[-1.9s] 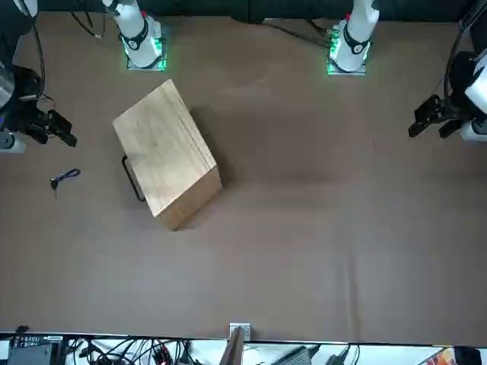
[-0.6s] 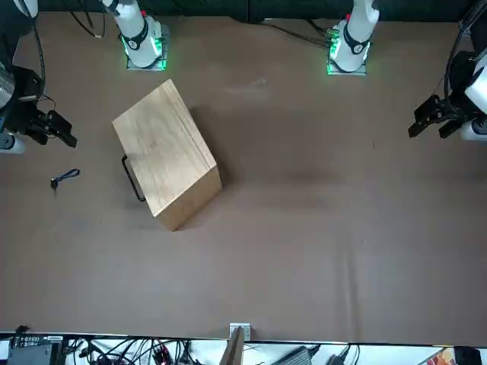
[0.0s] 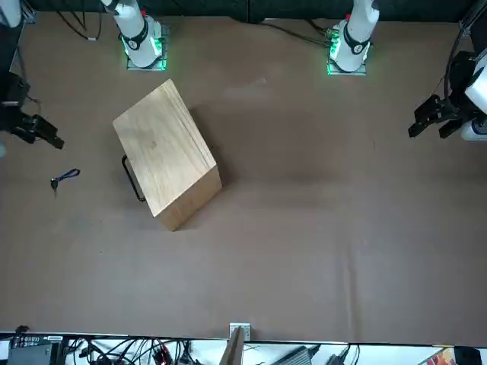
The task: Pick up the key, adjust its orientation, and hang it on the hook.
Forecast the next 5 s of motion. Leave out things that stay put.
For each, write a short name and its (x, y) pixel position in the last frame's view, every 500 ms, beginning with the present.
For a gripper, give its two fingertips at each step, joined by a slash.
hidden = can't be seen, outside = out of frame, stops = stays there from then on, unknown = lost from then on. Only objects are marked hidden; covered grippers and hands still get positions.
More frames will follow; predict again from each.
left gripper: (62, 147)/(32, 141) (37, 147)/(11, 137) (24, 155)/(6, 136) (11, 163)/(2, 135) (19, 164)/(14, 136) (33, 168)/(31, 142) (49, 175)/(48, 150) (61, 181)/(60, 158) (69, 184)/(68, 163) (73, 185)/(72, 164) (74, 184)/(74, 166)

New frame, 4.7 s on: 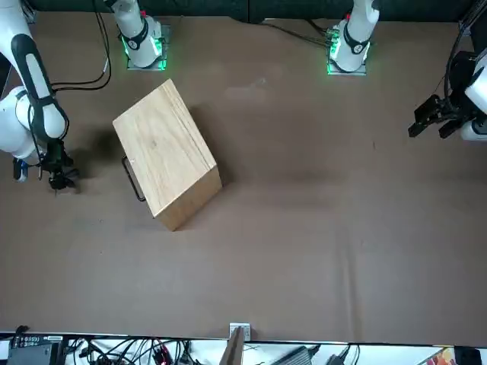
key with blue lanyard: (64, 179) (64, 179) (64, 179) (64, 181) (63, 182) (59, 184) (50, 186) (48, 188) (53, 193) (65, 197) (80, 203)
left gripper: (74, 185)/(73, 164) (75, 183)/(74, 167) (76, 181)/(75, 171) (77, 179)/(77, 174) (77, 179)/(77, 175) (73, 179)/(73, 175) (65, 179)/(66, 175) (63, 178)/(64, 174) (66, 181)/(67, 176) (75, 183)/(74, 180) (87, 186)/(84, 185)

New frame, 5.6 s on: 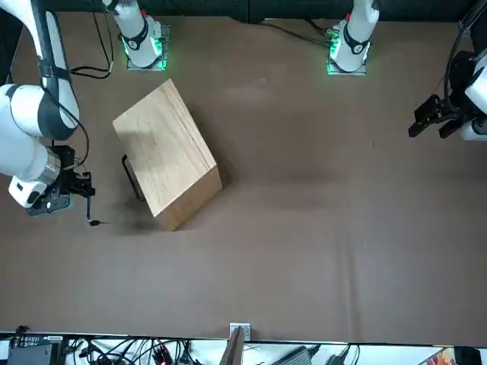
key with blue lanyard: (92, 211) (106, 215) (114, 218) (121, 220) (131, 217) (136, 219) (137, 224) (141, 224) (144, 224) (148, 223) (147, 219)
left gripper: (94, 192)/(90, 193) (102, 198)/(98, 202) (108, 203)/(103, 208) (113, 208)/(108, 216) (120, 209)/(117, 217) (124, 211)/(121, 220) (126, 217)/(123, 225) (129, 217)/(126, 226) (133, 217)/(130, 226) (136, 216)/(133, 224) (136, 211)/(133, 220)

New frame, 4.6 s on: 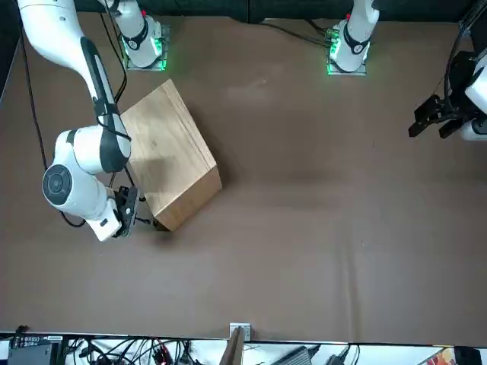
left gripper: (136, 214)/(133, 223) (135, 211)/(132, 219) (135, 209)/(132, 218) (135, 209)/(132, 217) (137, 209)/(134, 217) (139, 208)/(135, 217) (138, 208)/(135, 217) (135, 201)/(127, 226) (133, 195)/(119, 235) (117, 198)/(101, 232) (101, 198)/(84, 225)

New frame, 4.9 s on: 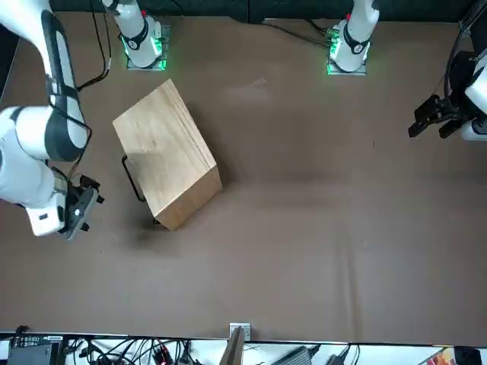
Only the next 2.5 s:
left gripper: (103, 201)/(87, 229) (91, 182)/(68, 203) (79, 163)/(49, 178) (70, 143)/(38, 149) (67, 136)/(35, 138) (68, 135)/(37, 136)

